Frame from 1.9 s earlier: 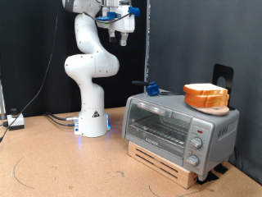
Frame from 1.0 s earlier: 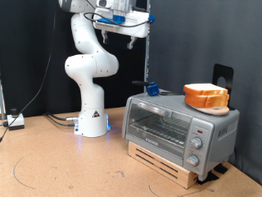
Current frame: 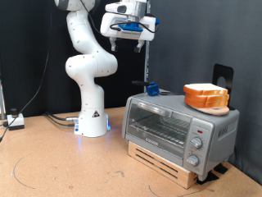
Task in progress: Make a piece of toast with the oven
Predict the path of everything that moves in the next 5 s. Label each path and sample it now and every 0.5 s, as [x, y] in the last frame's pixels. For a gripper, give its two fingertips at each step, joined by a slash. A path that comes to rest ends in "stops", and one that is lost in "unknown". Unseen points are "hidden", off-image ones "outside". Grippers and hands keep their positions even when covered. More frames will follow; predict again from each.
gripper: [116, 50]/[135, 52] [127, 52]/[142, 49] [135, 54]/[147, 48] [144, 61]/[156, 53] [141, 64]/[155, 55] [128, 73]/[144, 64] [127, 84]/[142, 73] [125, 92]/[140, 81] [124, 103]/[138, 91] [128, 110]/[142, 98] [126, 115]/[141, 104]

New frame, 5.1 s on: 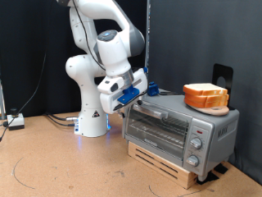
glass oven door with grey handle: [155, 131] [149, 135] [145, 139] [144, 143] [143, 145] [143, 146] [143, 145] [143, 144] [143, 146] [139, 154] [137, 161]
gripper: [124, 116]/[139, 105] [108, 124]/[126, 114] [101, 132]/[120, 122] [97, 139]/[117, 130] [96, 143]/[117, 134] [96, 144]/[117, 134] [97, 144]/[117, 134] [106, 143]/[126, 132] [105, 148]/[126, 138] [95, 159]/[117, 150] [91, 172]/[113, 163]

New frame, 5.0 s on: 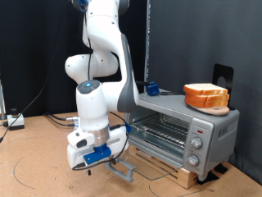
gripper: [91, 172]/[113, 163] [89, 180]/[111, 172] [77, 177]/[100, 168] [71, 168]/[94, 159] [76, 155]/[99, 144] [80, 132]/[100, 117] [80, 119]/[98, 103] [107, 99]/[116, 80] [117, 86]/[120, 68] [127, 68]/[121, 55] [128, 60]/[121, 46]

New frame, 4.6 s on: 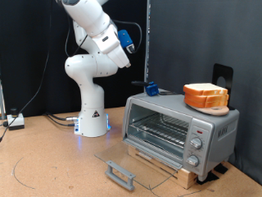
gripper: [127, 65]/[121, 51] [130, 59]/[122, 46] [139, 50]/[130, 44] [145, 51]/[137, 45] [149, 61]/[143, 57] [147, 71]/[141, 66] [151, 73]/[143, 69] [152, 78]/[145, 74] [152, 82]/[146, 77] [153, 87]/[146, 82] [156, 91]/[148, 85]

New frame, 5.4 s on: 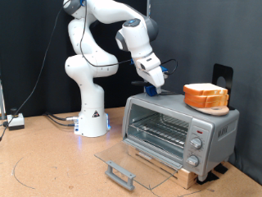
spatula with blue grip block: [153, 89] [153, 89] [153, 89] [153, 88] [152, 86] [149, 79] [147, 73] [140, 71] [130, 72] [122, 76] [123, 76]
gripper: [158, 92]/[150, 86] [158, 91]/[150, 86] [156, 92]/[148, 86] [155, 92]/[148, 87] [153, 91]/[149, 88] [153, 79]/[149, 77] [151, 73]/[148, 71] [134, 74]/[133, 71] [125, 74]/[124, 72] [121, 78]/[122, 76] [121, 78]/[121, 76]

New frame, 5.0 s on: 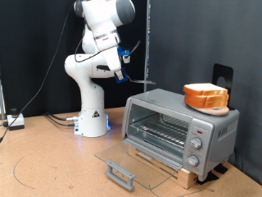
spatula with blue grip block: [123, 76] [124, 85] [130, 86] [136, 87] [138, 87] [141, 87] [144, 86] [149, 85] [153, 83] [152, 83] [149, 85]
gripper: [121, 78]/[121, 76] [122, 88]/[122, 85] [131, 90]/[131, 86] [136, 90]/[135, 87] [136, 90]/[135, 87] [139, 89]/[137, 86] [142, 89]/[140, 86] [147, 88]/[145, 85] [152, 86]/[150, 84] [152, 85]/[150, 83] [147, 88]/[146, 85]

